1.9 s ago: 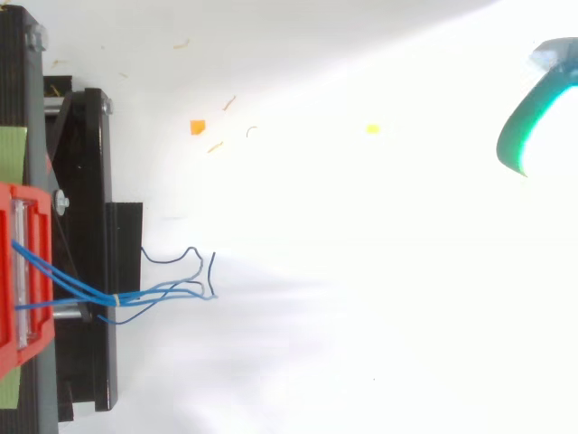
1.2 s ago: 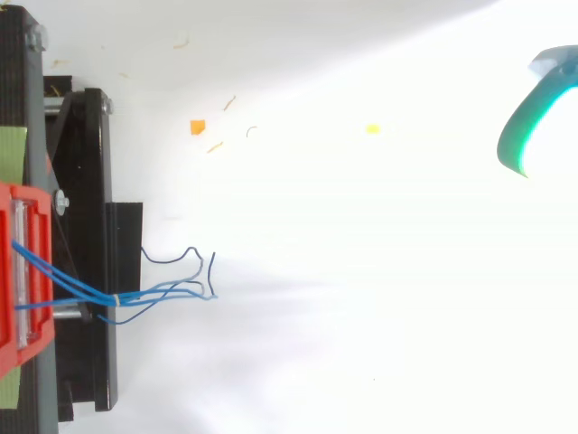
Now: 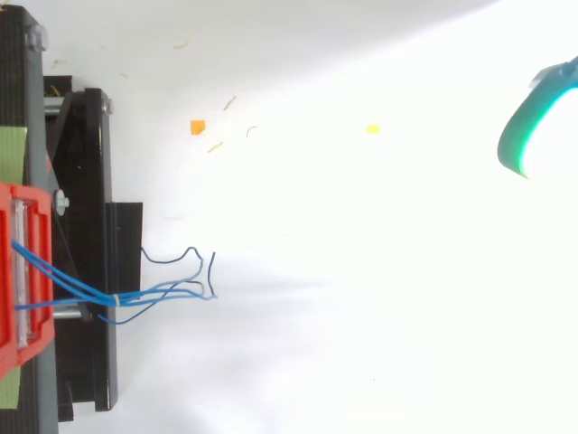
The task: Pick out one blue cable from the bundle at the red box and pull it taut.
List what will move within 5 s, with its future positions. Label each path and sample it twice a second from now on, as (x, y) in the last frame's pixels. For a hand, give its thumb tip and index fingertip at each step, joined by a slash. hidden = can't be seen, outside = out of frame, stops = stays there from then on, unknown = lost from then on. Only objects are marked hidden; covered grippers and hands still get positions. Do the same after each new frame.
robot hand: (576, 288)/(542, 176) (576, 282)/(536, 171) (538, 258)/(460, 154) (499, 234)/(384, 138) (459, 210)/(309, 121) (390, 226)/(266, 135) (321, 243)/(223, 148) (280, 252)/(200, 165) (255, 263)/(182, 187) (225, 284)/(152, 212) (197, 306)/(126, 238)

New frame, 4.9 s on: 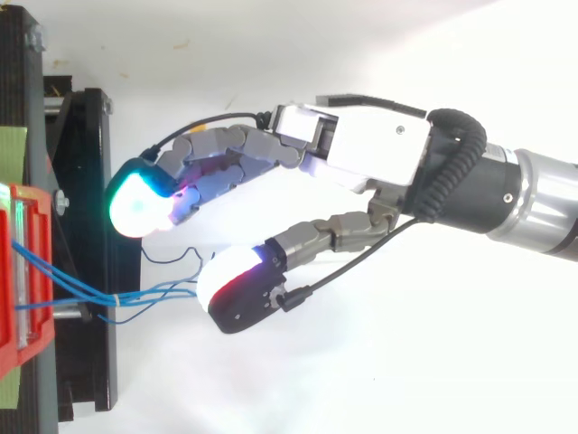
blue cable bundle: (126, 295) (126, 295) (127, 295) (127, 296) (128, 297) (128, 302) (128, 307) (130, 305) (133, 303) (134, 309) (134, 310)
robot hand: (201, 301)/(129, 231) (182, 325)/(112, 263) (167, 345)/(102, 290) (161, 357)/(103, 308) (154, 369)/(103, 327) (146, 377)/(102, 341) (140, 378)/(102, 347) (134, 366)/(101, 344) (126, 355)/(100, 341) (127, 357)/(100, 351) (122, 347)/(106, 356)

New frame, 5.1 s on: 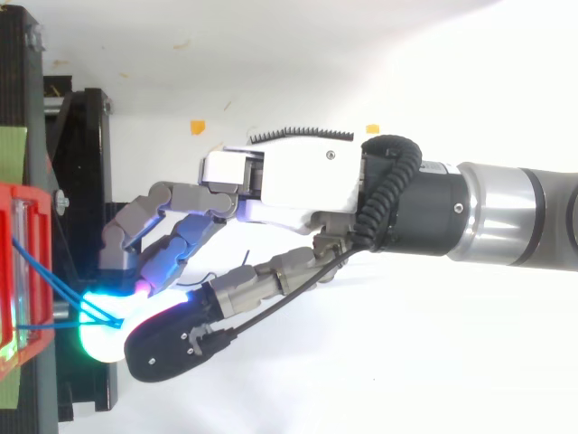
blue cable bundle: (135, 310) (135, 306) (138, 300) (141, 294) (145, 290) (146, 288) (144, 286) (146, 285) (146, 288) stops
robot hand: (121, 344)/(107, 356) (126, 340)/(114, 350) (133, 341)/(119, 342) (140, 342)/(125, 334) (148, 345)/(130, 328) (148, 341)/(130, 327) (143, 335)/(130, 328) (149, 347)/(134, 328) (150, 352)/(131, 330) (137, 339)/(124, 333) (133, 335)/(124, 333)

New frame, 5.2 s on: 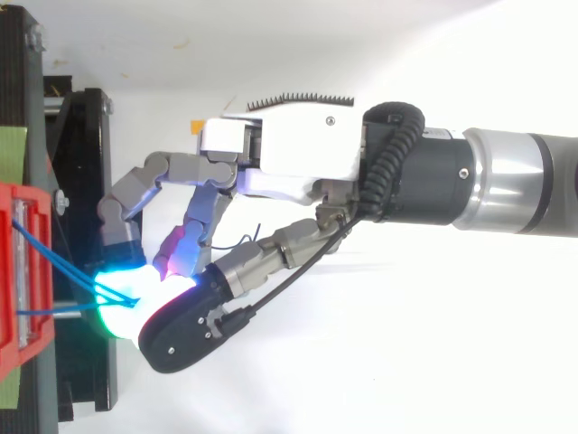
robot hand: (135, 336)/(126, 333) (146, 352)/(136, 333) (150, 360)/(135, 335) (151, 360)/(131, 336) (147, 353)/(134, 335) (152, 358)/(136, 333) (154, 358)/(134, 336) (146, 346)/(136, 336) (140, 336)/(137, 337) (142, 338)/(138, 338) (142, 344)/(138, 335)

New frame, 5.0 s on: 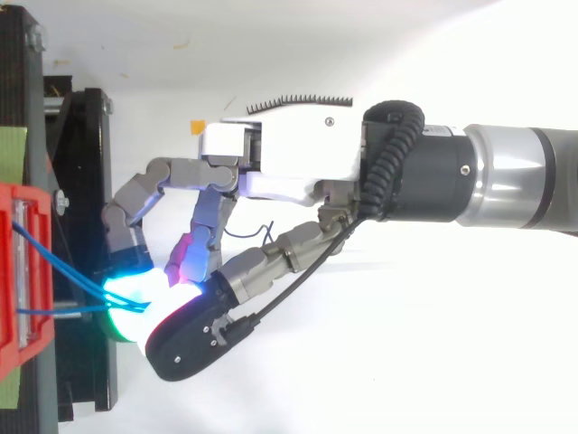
blue cable bundle: (151, 290) (152, 289) (152, 289) (151, 291) (153, 290) (154, 288) (162, 281) (166, 263) (165, 266) stops
robot hand: (142, 344)/(138, 335) (150, 353)/(143, 336) (159, 361)/(141, 336) (163, 359)/(136, 338) (154, 347)/(137, 337) (145, 335)/(138, 335) (158, 331)/(154, 324) (165, 315)/(164, 305) (161, 308)/(161, 302) (149, 293)/(162, 300) (152, 299)/(168, 297)

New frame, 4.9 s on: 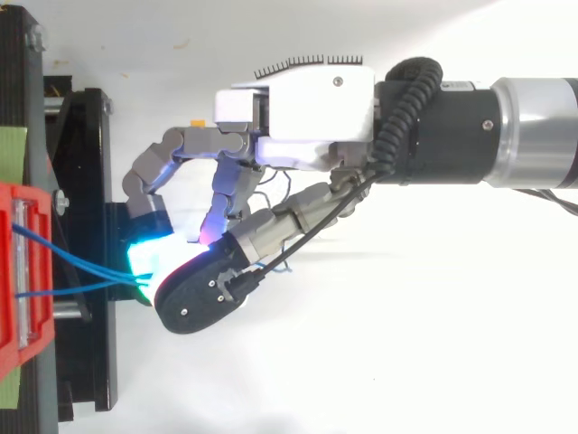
robot hand: (151, 297)/(168, 297) (155, 303)/(170, 297) (162, 309)/(169, 298) (181, 330)/(163, 301) (179, 328)/(155, 306) (172, 324)/(152, 308) (160, 306)/(151, 309) (159, 306)/(149, 310) (161, 310)/(145, 309) (165, 316)/(149, 310) (168, 322)/(154, 312)

